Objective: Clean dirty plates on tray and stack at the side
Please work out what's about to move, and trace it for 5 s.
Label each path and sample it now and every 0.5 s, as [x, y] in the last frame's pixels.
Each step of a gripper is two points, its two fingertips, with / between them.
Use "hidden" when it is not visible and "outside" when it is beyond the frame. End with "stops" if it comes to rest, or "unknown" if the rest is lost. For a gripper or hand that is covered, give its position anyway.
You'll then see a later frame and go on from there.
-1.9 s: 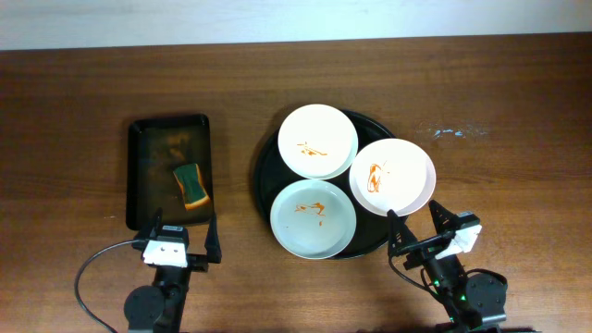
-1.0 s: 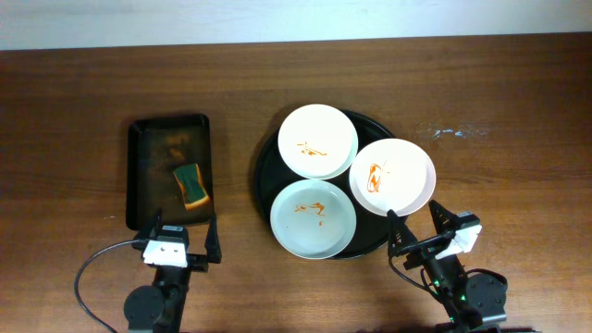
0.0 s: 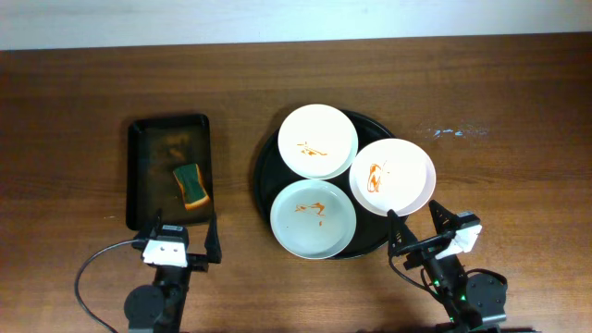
green and orange sponge: [191, 186] [191, 186] [191, 186] [192, 182] [192, 171] [203, 154] [210, 148] [209, 149] [293, 143] [375, 164] [386, 162]
robot's left gripper: [164, 210]/[214, 215] [161, 204]/[211, 207] [163, 164]/[207, 165] [181, 183]/[206, 180] [195, 189]/[199, 189] [206, 148]/[206, 148] [209, 149]/[209, 149] [209, 151]/[209, 151] [271, 141]/[271, 141] [385, 169]/[385, 169] [387, 161]/[387, 161]
robot's right gripper: [392, 213]/[430, 204] [394, 202]/[435, 203] [396, 195]/[442, 195] [396, 198]/[441, 198] [396, 197]/[442, 198] [431, 170]/[476, 186] [412, 180]/[438, 196] [421, 190]/[421, 190] [423, 195]/[423, 196] stops

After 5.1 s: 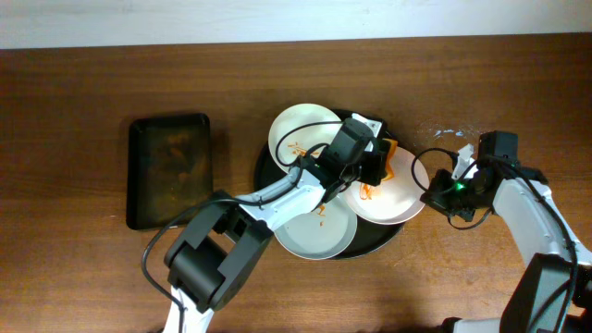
green and orange sponge: [385, 160] [385, 181] [383, 198] [379, 205] [380, 208] [380, 210] [374, 202] [367, 190] [358, 177] [307, 157] [243, 148]
pale pink plate: [386, 183] [387, 194] [385, 204] [381, 207] [381, 200] [380, 193] [378, 194] [376, 198] [375, 200] [378, 192] [379, 175]
pale blue plate: [314, 219] [311, 219] [310, 218] [310, 217] [311, 215] [312, 214] [307, 214] [300, 214] [295, 213] stops
robot's left gripper: [385, 160]/[385, 160] [368, 177]/[368, 177] [382, 213]/[382, 213] [381, 203]/[381, 203] [378, 217]/[378, 217] [385, 219]/[385, 219] [355, 179]/[355, 179] [380, 168]/[380, 168] [358, 181]/[358, 181] [312, 150]/[312, 150] [242, 149]/[242, 149]
robot's right gripper: [422, 199]/[423, 199] [423, 200]/[423, 200] [432, 189]/[432, 189] [414, 222]/[425, 228] [413, 214]/[413, 214] [413, 214]/[413, 214] [412, 213]/[412, 213] [412, 214]/[412, 214] [411, 214]/[411, 214] [431, 198]/[431, 198] [408, 169]/[408, 169]

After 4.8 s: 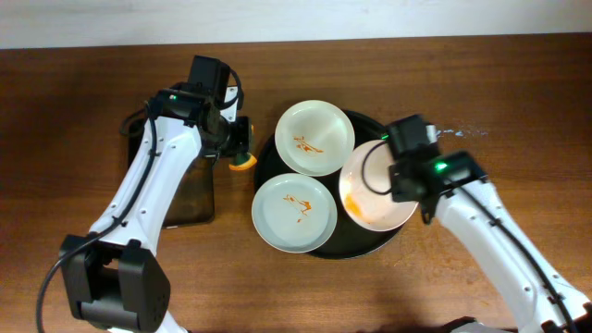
green and orange sponge: [243, 148] [243, 148] [243, 148] [243, 148] [243, 148] [247, 146] [278, 157] [296, 166] stops
pale pink plate: [379, 185] [377, 159] [449, 165] [468, 168] stops
pale blue plate: [294, 213] [294, 213] [294, 213] [294, 213] [293, 218] [326, 209] [345, 205] [343, 207] [357, 182] [363, 177] [359, 191]
cream white plate: [314, 138] [314, 138] [314, 138] [314, 138] [314, 138] [317, 131] [318, 126] [318, 126] [305, 127] [296, 130] [295, 132]
robot's left gripper: [243, 148]/[243, 148] [242, 149]/[242, 149] [242, 149]/[242, 149] [242, 149]/[242, 149] [242, 149]/[242, 149] [242, 150]/[242, 150] [307, 165]/[307, 165] [296, 165]/[296, 165] stops
robot's right gripper: [421, 179]/[421, 179] [411, 165]/[411, 165] [502, 179]/[502, 179] [447, 174]/[465, 191] [327, 226]/[345, 227] [381, 190]/[382, 190] [386, 191]/[401, 191] [370, 230]/[384, 235] [377, 228]/[377, 228] [405, 177]/[418, 178] [373, 222]/[389, 229]

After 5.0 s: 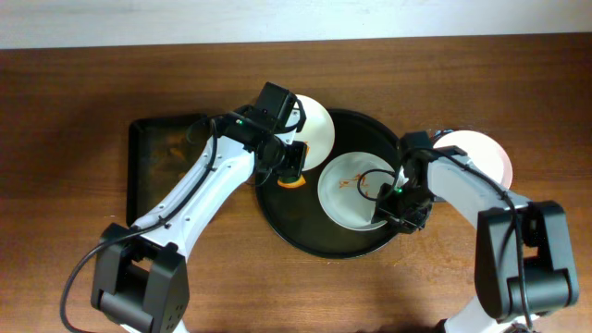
green and orange sponge: [294, 166] [297, 164] [356, 184] [348, 183] [340, 182] [328, 185] [336, 183] [333, 192] [340, 168] [347, 155] [347, 158]
pale blue plate: [359, 191] [345, 198] stops
robot's left gripper: [295, 167]/[295, 167] [298, 164]/[298, 164] [358, 186]/[358, 186] [366, 195]/[366, 195] [342, 181]/[342, 181] [329, 200]/[329, 200] [333, 171]/[333, 171] [334, 192]/[334, 192] [321, 175]/[321, 175] [334, 155]/[334, 155] [325, 177]/[325, 177]
robot's right gripper: [373, 222]/[389, 229] [380, 221]/[380, 221] stops

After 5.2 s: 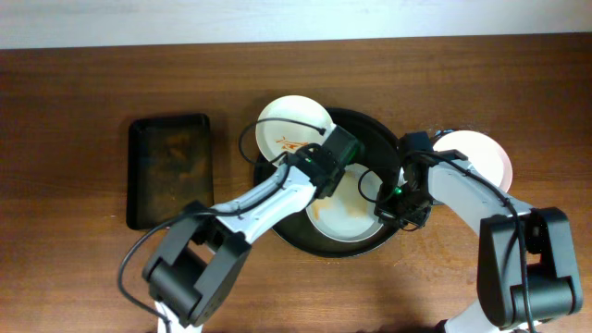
green and orange sponge: [347, 159] [273, 160] [250, 157] [250, 157] [249, 158] [245, 160] [243, 162] [242, 162] [258, 167] [298, 178] [330, 195]
pale blue plate: [346, 203] [353, 203] [396, 177] [392, 158] [415, 163] [453, 166] [471, 166] stops
cream white plate: [295, 133] [293, 136] [293, 136] [293, 136] [293, 136] [293, 136] [293, 136] [293, 147] [301, 173] [322, 197] [326, 202]
robot's left gripper: [317, 169]/[317, 169] [275, 159]/[275, 159] [250, 157]/[250, 157] [250, 157]/[250, 157] [250, 157]/[250, 157] [250, 158]/[250, 158] [242, 162]/[242, 162] [242, 163]/[242, 163] [241, 163]/[241, 163] [286, 166]/[286, 166] [334, 197]/[334, 197]
robot's right gripper: [382, 223]/[382, 223] [393, 213]/[393, 213] [437, 170]/[438, 170] [427, 160]/[427, 160] [494, 172]/[494, 172] [482, 160]/[504, 179] [327, 146]/[358, 145] [321, 145]/[337, 145] [341, 180]/[341, 180] [366, 205]/[367, 205] [367, 205]/[367, 205]

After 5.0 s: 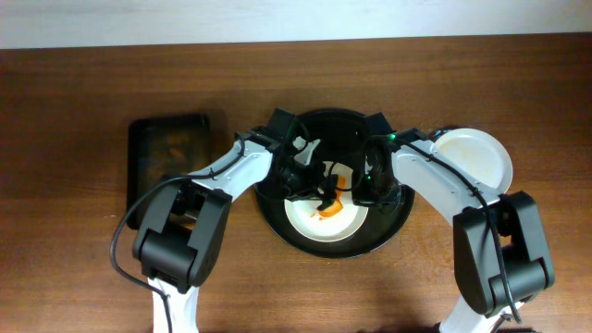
green and orange sponge: [332, 196] [338, 210] [333, 210] [328, 208] [343, 212] [336, 210] [311, 189] [318, 197] [332, 210] [330, 208] [315, 198]
robot's left gripper: [335, 197]/[335, 197] [343, 211]/[343, 211] [309, 206]/[309, 206] [330, 208]/[330, 208] [347, 213]/[347, 213] [335, 210]/[335, 210] [307, 186]/[307, 186] [327, 204]/[327, 204] [327, 212]/[327, 212] [323, 201]/[323, 201] [301, 183]/[301, 183]
robot's right gripper: [367, 205]/[367, 205] [368, 205]/[368, 205] [368, 206]/[368, 206] [368, 206]/[368, 206] [370, 207]/[370, 207] [372, 209]/[372, 209] [354, 203]/[371, 208] [356, 181]/[372, 182] [361, 201]/[361, 201] [364, 208]/[364, 208] [362, 209]/[362, 209]

